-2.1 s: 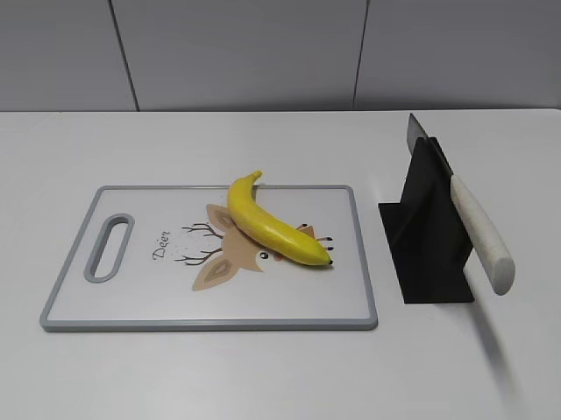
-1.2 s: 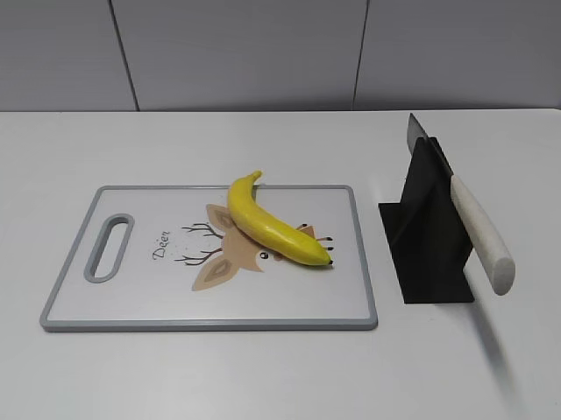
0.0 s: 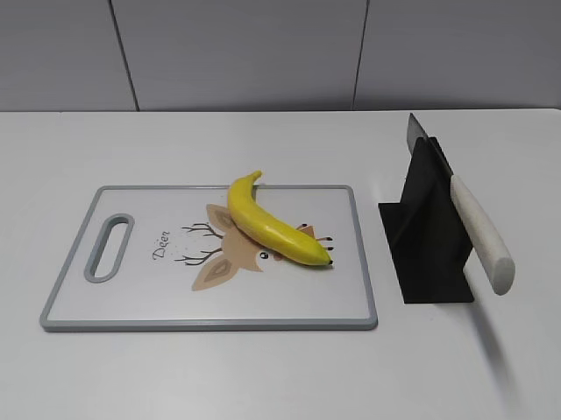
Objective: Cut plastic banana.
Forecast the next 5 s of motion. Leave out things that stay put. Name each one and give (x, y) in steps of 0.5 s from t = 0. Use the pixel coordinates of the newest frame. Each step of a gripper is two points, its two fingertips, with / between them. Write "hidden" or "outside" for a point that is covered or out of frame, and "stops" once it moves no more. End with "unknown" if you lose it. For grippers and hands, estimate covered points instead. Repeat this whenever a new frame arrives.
white-handled kitchen knife: (459, 196) (459, 196) (459, 196) (459, 196) (459, 196) (459, 196) (461, 194) (442, 160) (423, 126) (399, 105) (352, 138)
robot's right gripper: outside outside outside (542, 206)/outside (479, 250)/(543, 241) (455, 273)/(515, 264) (467, 276)/(487, 274) (476, 215)/(496, 213) (494, 143)/(513, 137) (464, 153)/(470, 139) (440, 168)/(440, 152)

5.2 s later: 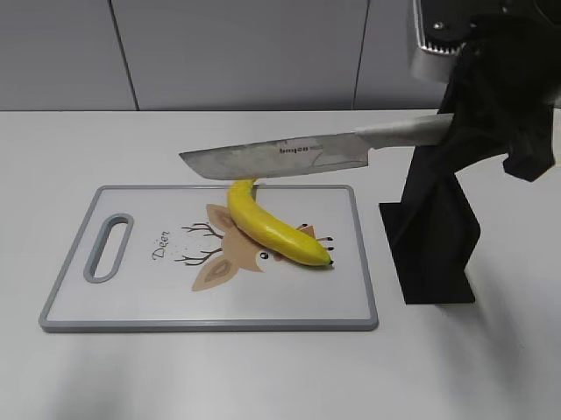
white-handled kitchen knife: (337, 149) (278, 142) (271, 137) (266, 137) (265, 149) (276, 179) (282, 199) (281, 184) (283, 140) (293, 121) (321, 109)
robot's left gripper: outside (144, 79)/(139, 138) (176, 115)/(168, 164) (174, 141)/(173, 146) (181, 161)/(181, 161) (197, 186)/(197, 186) (208, 219)/(208, 219) (203, 198)/(203, 198) (192, 147)/(192, 155) (188, 90)/(194, 138) (129, 51)/(156, 93)
robot's right gripper: (433, 167)/(431, 151) (371, 161)/(368, 146) (353, 160)/(352, 146) (347, 152)/(346, 138) (345, 182)/(343, 169) (353, 197)/(351, 185) (355, 227)/(353, 216) (356, 199)/(354, 189) (370, 158)/(367, 146) (381, 143)/(378, 131) (402, 146)/(403, 134)

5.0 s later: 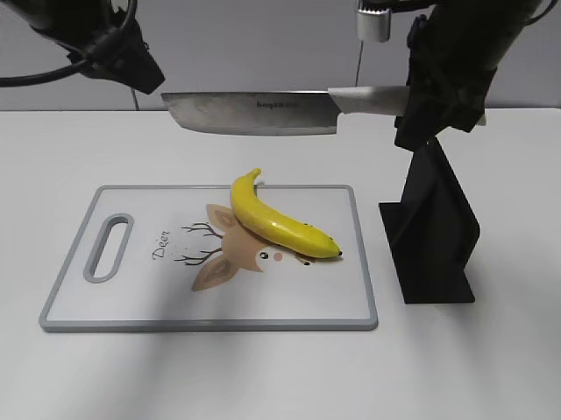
white-handled kitchen knife: (321, 109) (369, 93) (418, 76) (460, 75) (472, 72) (471, 72) (473, 96) (475, 132) (478, 168) (476, 178) (474, 184)
robot's left gripper: (129, 51)/(156, 93) (43, 43)/(90, 78) outside outside outside outside stops
robot's right gripper: (402, 146)/(403, 134) (437, 146)/(444, 135) (464, 140)/(480, 133) (487, 155)/(505, 149) (488, 145)/(507, 141) (486, 144)/(506, 140) (504, 153)/(526, 151) (491, 202)/(514, 202) (480, 227)/(502, 228) (471, 233)/(492, 233) (473, 238)/(494, 238)

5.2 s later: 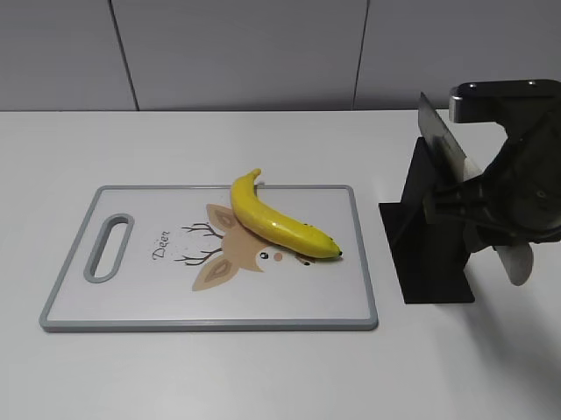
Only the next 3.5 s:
white-handled kitchen knife: (472, 186) (468, 193) (464, 200) stops
robot's right gripper: (472, 243)/(493, 242) (456, 239)/(495, 238) (439, 203)/(502, 199) (486, 189)/(544, 152) outside outside outside outside

